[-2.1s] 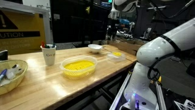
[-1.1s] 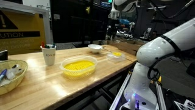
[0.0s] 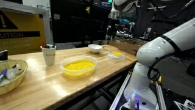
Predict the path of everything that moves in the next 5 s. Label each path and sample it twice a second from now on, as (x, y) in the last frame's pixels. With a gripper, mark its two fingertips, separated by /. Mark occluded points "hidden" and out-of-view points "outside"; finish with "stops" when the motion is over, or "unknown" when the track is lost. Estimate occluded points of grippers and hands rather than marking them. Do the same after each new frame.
gripper: (113, 39)/(109, 40) (111, 38)/(106, 39) (109, 32)/(102, 34) (102, 30)/(96, 33) (97, 32)/(94, 36) (95, 36)/(96, 39) (94, 36)/(97, 39) (92, 32)/(90, 35) (87, 25)/(82, 26) (80, 18)/(73, 14) (75, 18)/(67, 13)

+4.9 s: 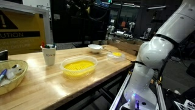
gripper: (76, 18)/(68, 13) (72, 20)/(63, 16) (70, 25)/(61, 23) (68, 32)/(59, 31) (68, 33)/(59, 33) (66, 31)/(59, 31) (64, 26)/(57, 27) (64, 25)/(58, 27) (61, 23)/(52, 24) (57, 28)/(45, 27) (59, 32)/(46, 31)

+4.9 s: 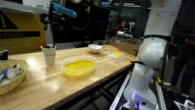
gripper: (58, 32)/(46, 30) (63, 35)/(51, 34) (67, 38)/(56, 39) (66, 38)/(55, 40) (65, 37)/(55, 39) (65, 36)/(57, 39) (64, 37)/(58, 40) (64, 36)/(57, 38) (63, 34)/(54, 35) (61, 33)/(51, 33) (59, 36)/(48, 36)

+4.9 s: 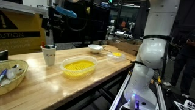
gripper: (59, 35)/(49, 36) (57, 38)/(47, 38) (57, 39)/(46, 40) (56, 41)/(45, 42) (54, 44)/(41, 45) (52, 40)/(39, 40) (55, 39)/(43, 39) (58, 39)/(46, 40) (57, 39)/(45, 41) (57, 38)/(45, 40) (56, 37)/(45, 39)

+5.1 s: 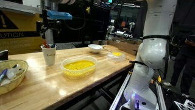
gripper: (56, 36)/(44, 38) (56, 35)/(44, 37) (56, 35)/(44, 37) (55, 34)/(42, 36) (53, 34)/(41, 36) (52, 34)/(40, 36) (52, 35)/(40, 37) (52, 36)/(40, 38) (52, 37)/(40, 39) (53, 37)/(41, 40) (53, 39)/(41, 41)

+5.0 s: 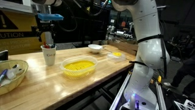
gripper: (53, 39)/(41, 41) (53, 39)/(41, 42) (53, 39)/(42, 42) (53, 39)/(42, 42) (51, 39)/(39, 41) (51, 39)/(39, 41) (51, 39)/(39, 41) (52, 40)/(40, 42) (48, 43)/(42, 44) (47, 44)/(41, 46) (47, 44)/(40, 46)

